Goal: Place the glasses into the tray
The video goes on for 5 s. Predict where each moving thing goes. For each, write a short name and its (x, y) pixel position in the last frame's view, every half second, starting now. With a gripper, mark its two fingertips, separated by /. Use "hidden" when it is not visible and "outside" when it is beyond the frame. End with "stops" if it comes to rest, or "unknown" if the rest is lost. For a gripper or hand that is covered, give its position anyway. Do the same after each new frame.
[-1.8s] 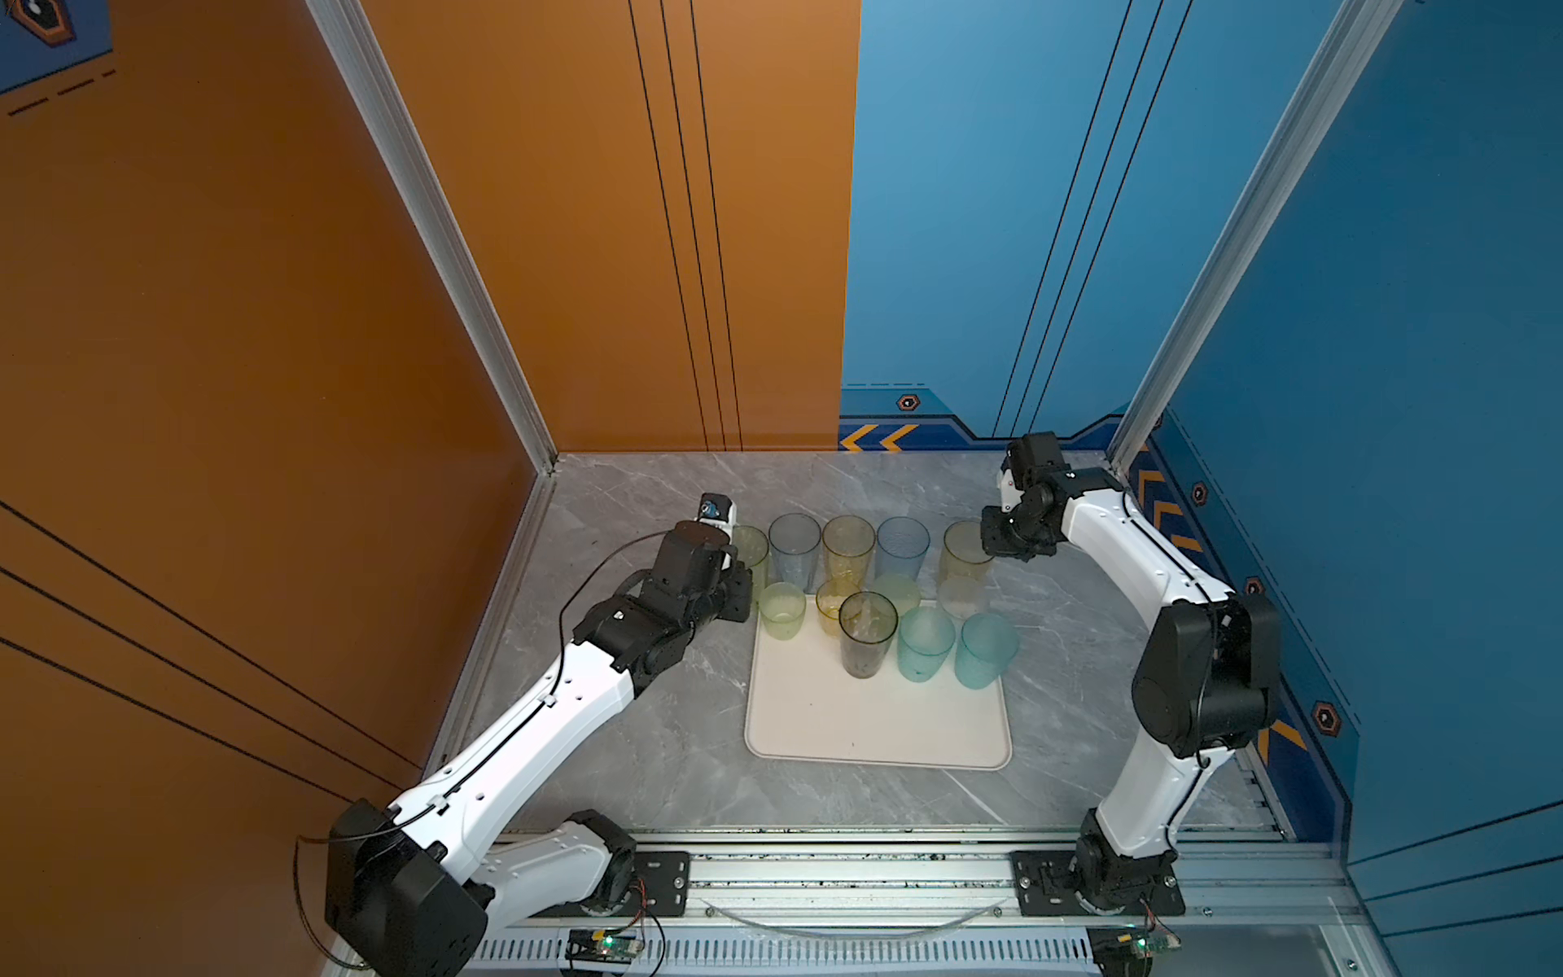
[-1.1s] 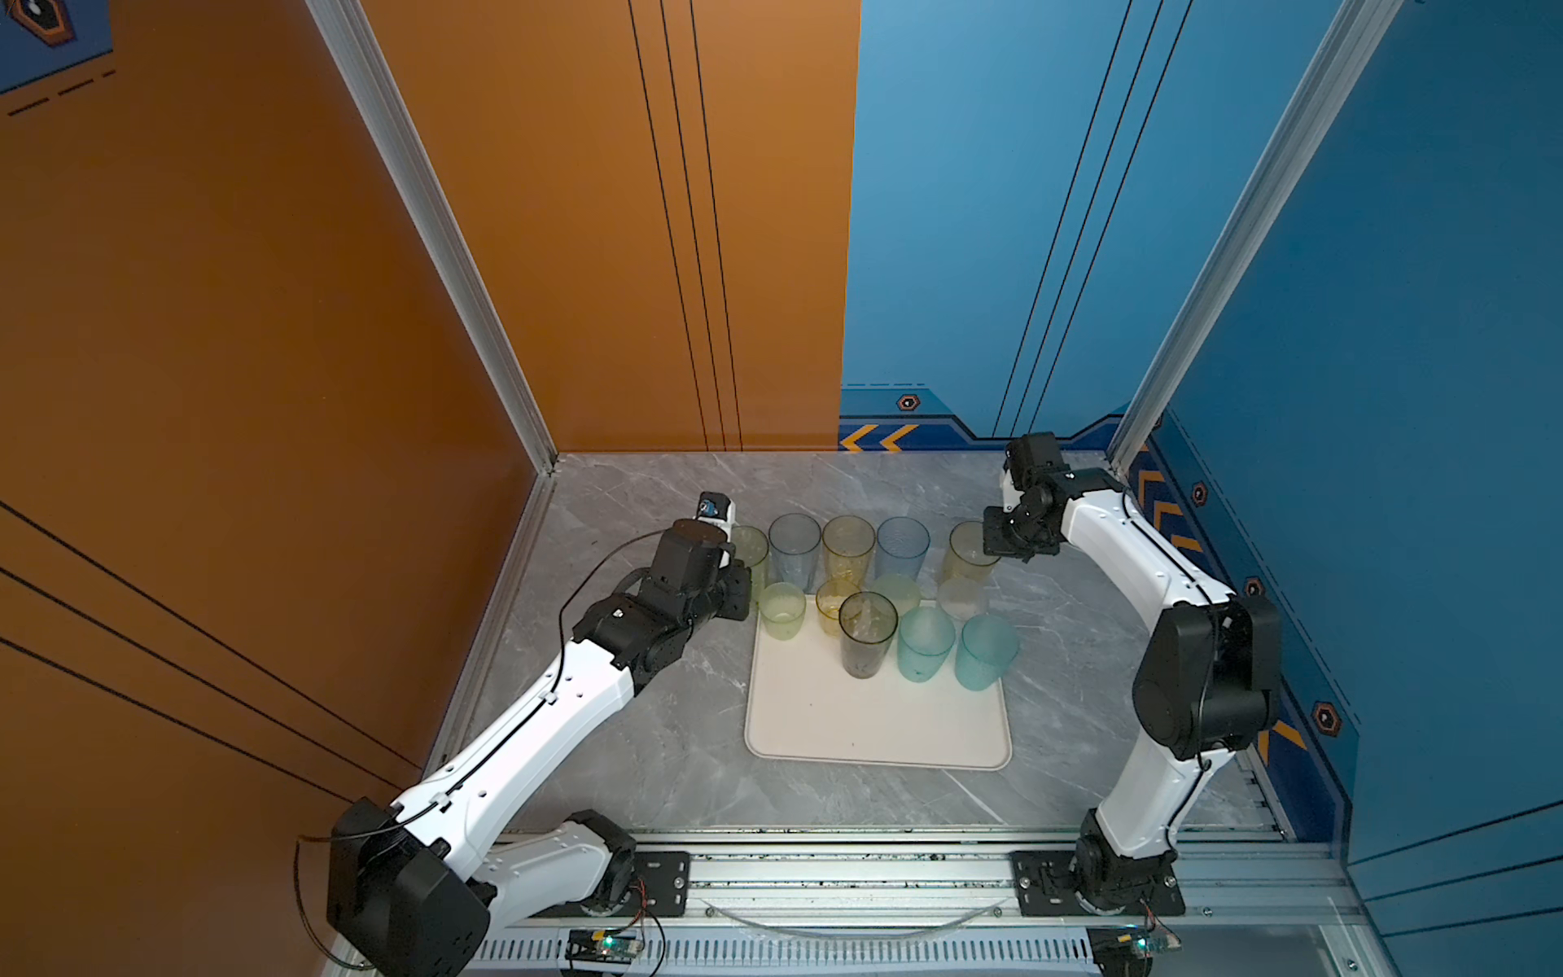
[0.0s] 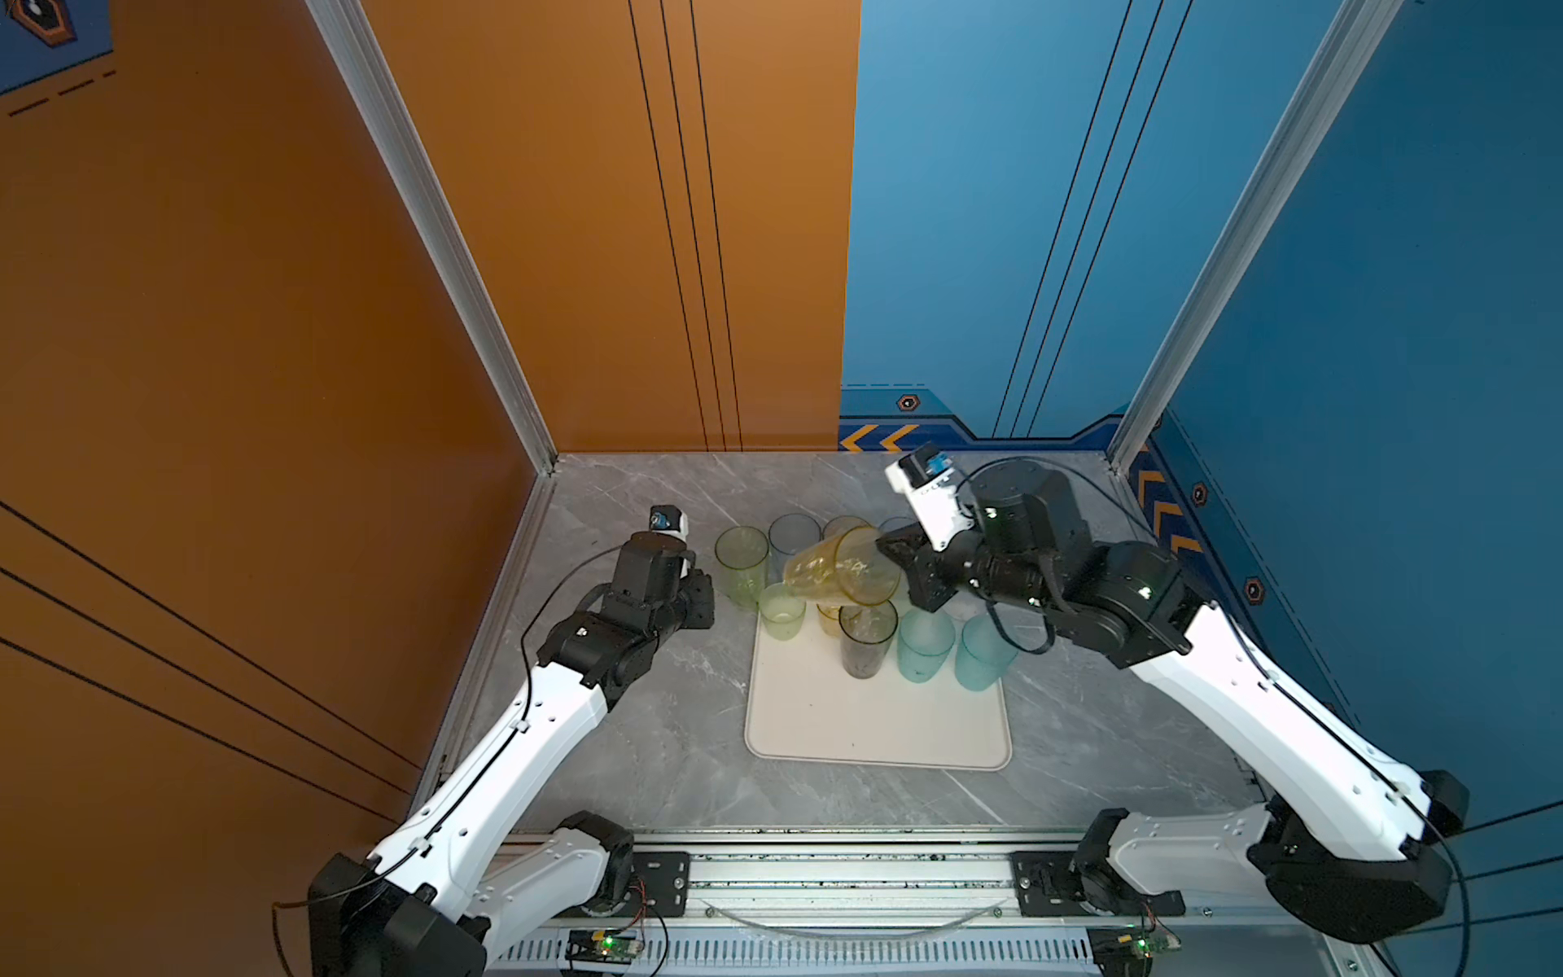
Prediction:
tall yellow glass: (843, 567) (789, 664) (794, 652) (796, 642) (799, 634) stops
robot's right gripper: (883, 541)/(884, 540) (809, 634)/(810, 633) (814, 621)/(815, 620) (815, 608)/(816, 607) (817, 602)/(818, 601) (816, 601)/(822, 596) (813, 604)/(825, 593) (812, 605)/(826, 592) (812, 597)/(830, 581) (874, 558)/(901, 547) (1020, 572)/(1053, 576)

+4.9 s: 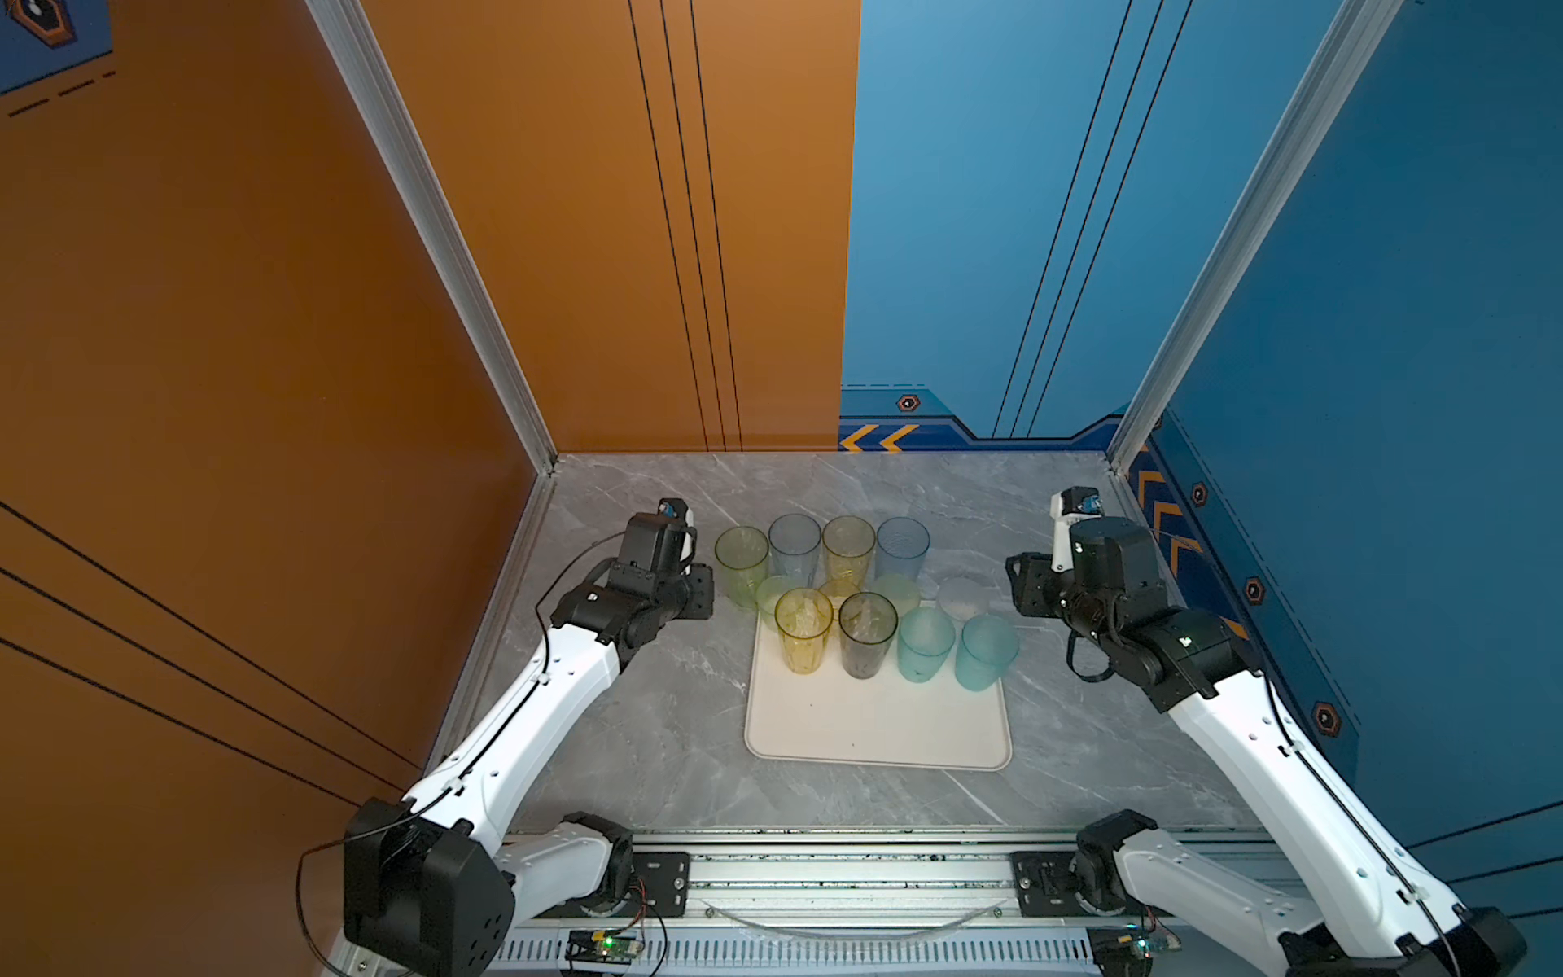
tall green glass: (742, 564) (742, 564) (742, 564) (742, 564) (742, 564) (740, 568) (736, 573) (732, 579) (728, 618) (751, 666) (768, 677)
robot's left gripper: (686, 580)/(705, 580) (698, 548)/(714, 548) (705, 550)/(721, 550) (710, 547)/(723, 548) (714, 547)/(724, 548) (720, 546)/(723, 546) (716, 548)/(719, 548) (705, 553)/(708, 554) (700, 603)/(703, 604) (724, 654)/(727, 655) (747, 656)/(749, 657)
robot's right gripper: (1009, 563)/(1042, 565) (1017, 587)/(1050, 591) (1011, 590)/(1043, 594) (1008, 591)/(1040, 595) (1008, 592)/(1039, 595) (1006, 593)/(1038, 597) (1003, 593)/(1034, 597) (991, 597)/(1022, 599) (979, 597)/(1008, 599) (967, 602)/(997, 602) (967, 602)/(997, 603)

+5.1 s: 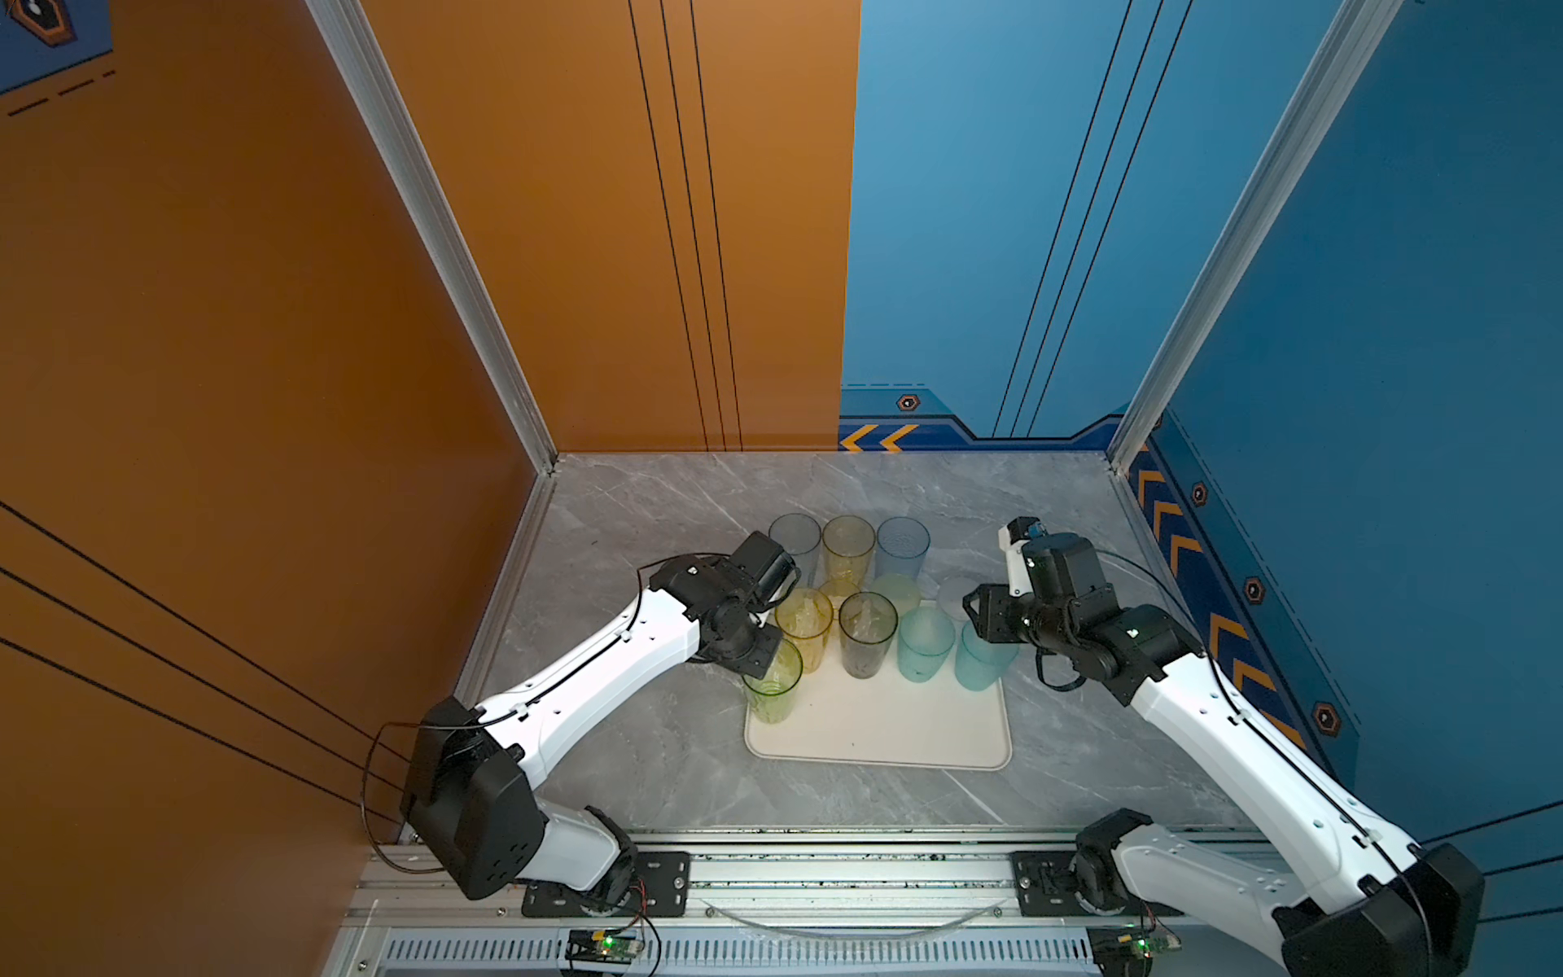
robot's left gripper: (747, 655)/(749, 656) (748, 645)/(751, 646) (749, 645)/(751, 646) (750, 647)/(753, 648) (748, 653)/(750, 654) (750, 656)/(758, 659) (747, 657)/(758, 662) (742, 651)/(755, 657) (722, 627)/(735, 631) (718, 601)/(734, 604) (690, 594)/(707, 595)
robot's right gripper: (967, 602)/(997, 603) (964, 604)/(993, 605) (959, 601)/(989, 601) (956, 601)/(986, 601) (956, 601)/(985, 602) (956, 601)/(986, 602) (956, 601)/(986, 602) (954, 602)/(984, 602) (951, 596)/(981, 596) (945, 566)/(976, 564) (949, 525)/(977, 525)

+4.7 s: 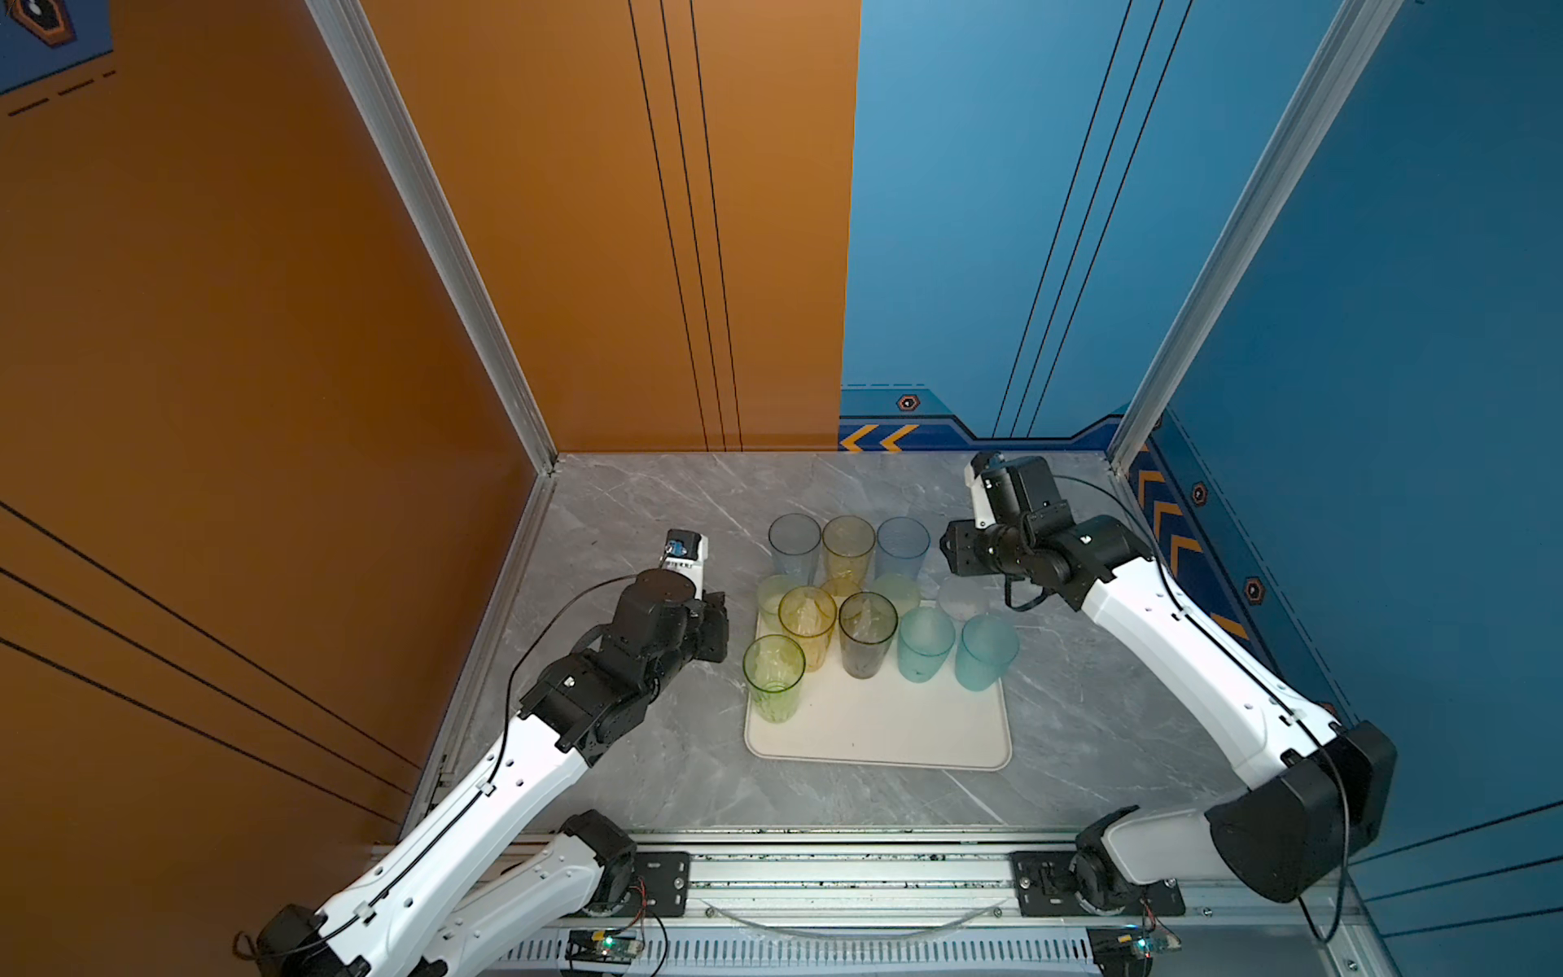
tall blue glass: (901, 554) (901, 554) (901, 554) (901, 554) (901, 554) (901, 553) (910, 549) (952, 519) (932, 596) (883, 692) (861, 696)
robot's right gripper: (945, 544)/(975, 542) (950, 522)/(976, 522) (935, 522)/(955, 522) (926, 525)/(943, 524) (921, 526)/(934, 525) (922, 535)/(926, 535) (931, 533)/(932, 533) (989, 507)/(991, 507) (974, 564)/(975, 563) (906, 664)/(907, 662) (875, 668)/(877, 667)

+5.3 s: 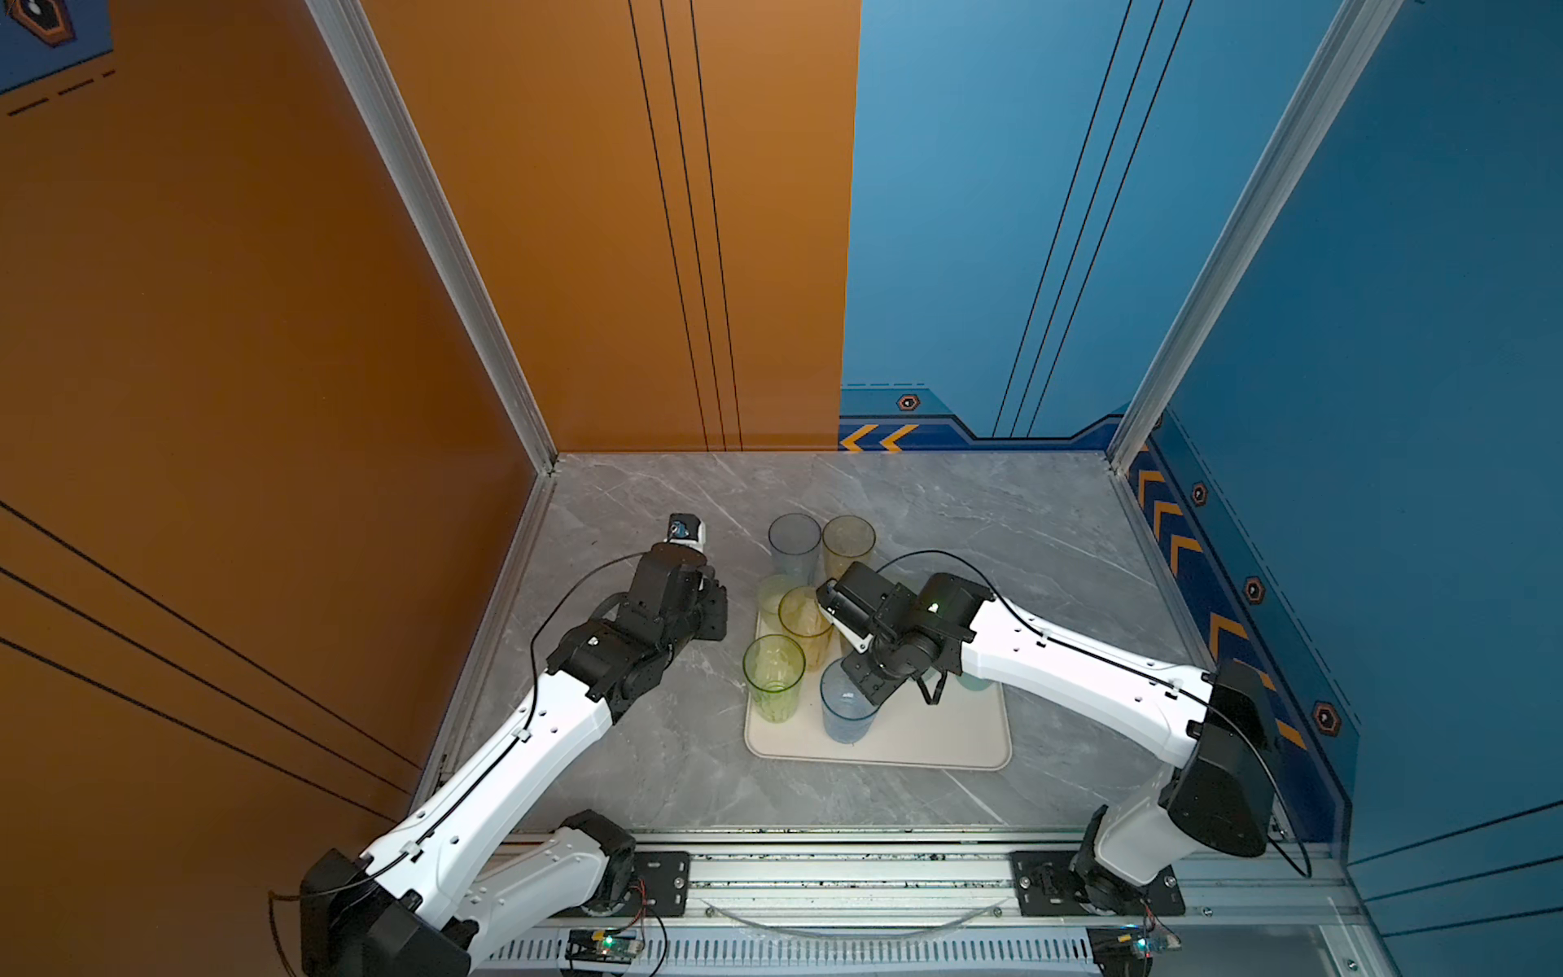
robot's left gripper: (697, 586)/(716, 587) (697, 586)/(716, 588) (695, 587)/(715, 588) (695, 587)/(715, 588) (694, 588)/(714, 589) (694, 588)/(714, 590) (693, 589)/(714, 590) (695, 592)/(714, 593) (697, 595)/(714, 596) (705, 560)/(720, 562) (716, 543)/(731, 544)
robot's right gripper: (869, 670)/(871, 669) (864, 666)/(865, 664) (859, 665)/(860, 664) (857, 664)/(858, 663) (854, 664)/(858, 661) (851, 666)/(860, 659) (850, 667)/(861, 658) (857, 649)/(875, 637) (917, 587)/(940, 578) (919, 580)/(943, 572) (937, 593)/(962, 586)

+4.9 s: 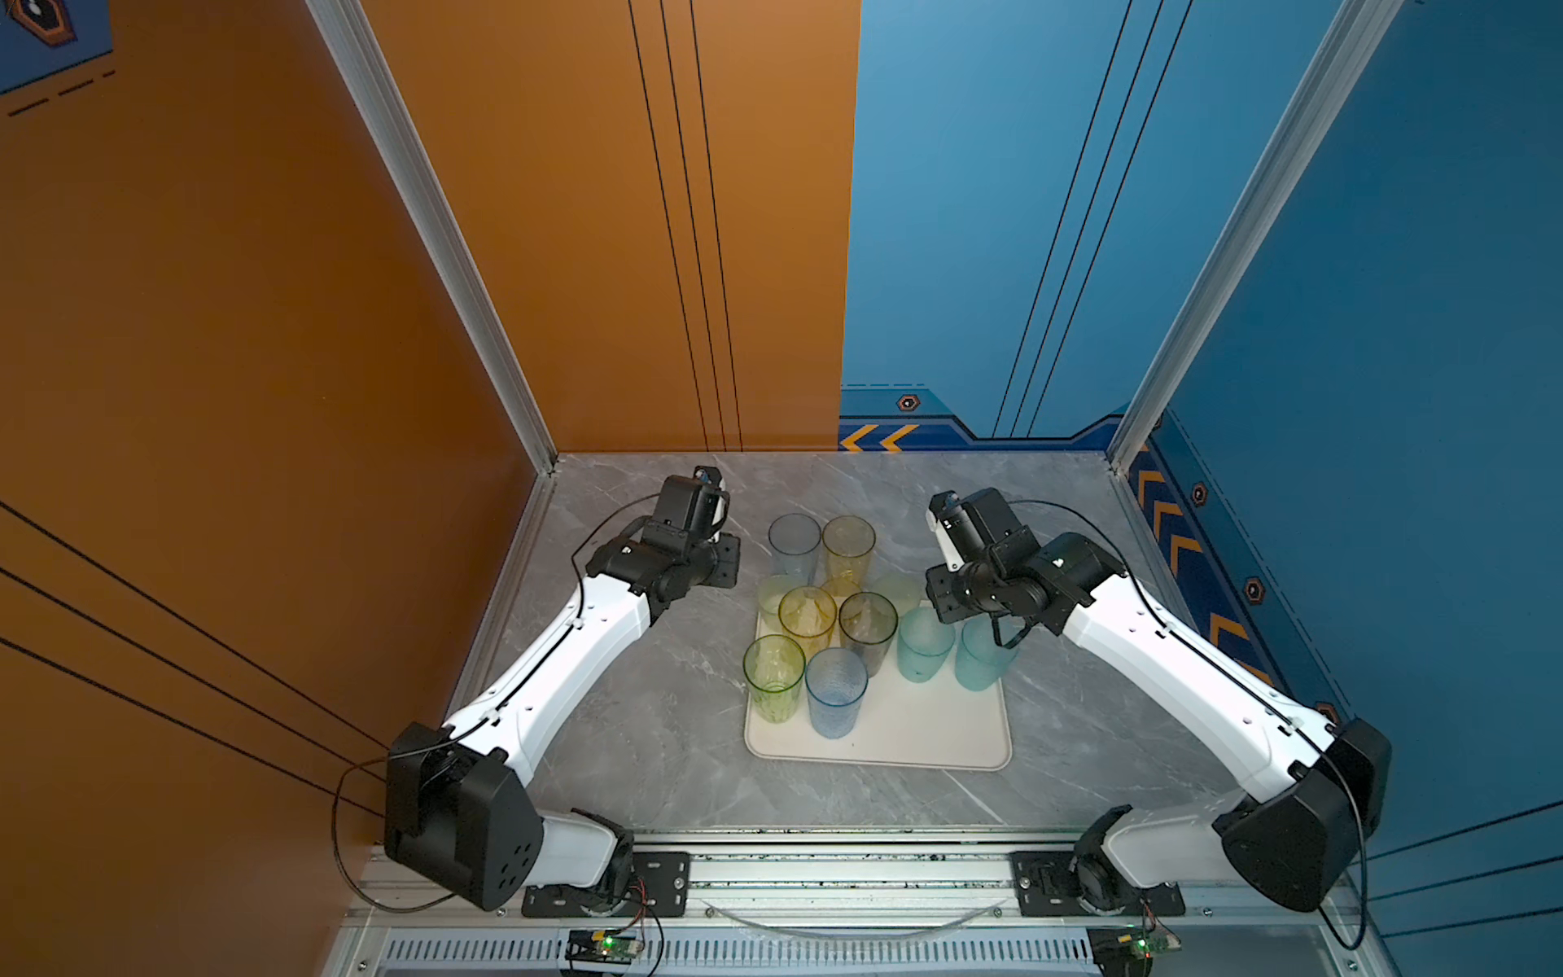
robot's left gripper: (711, 550)/(726, 552) (745, 519)/(760, 521) (757, 522)/(771, 524) (770, 525)/(783, 528) (772, 529)/(784, 532) (780, 527)/(791, 531) (769, 518)/(783, 523) (765, 520)/(778, 524) (764, 527)/(775, 530) (771, 529)/(773, 530) (755, 527)/(758, 528)

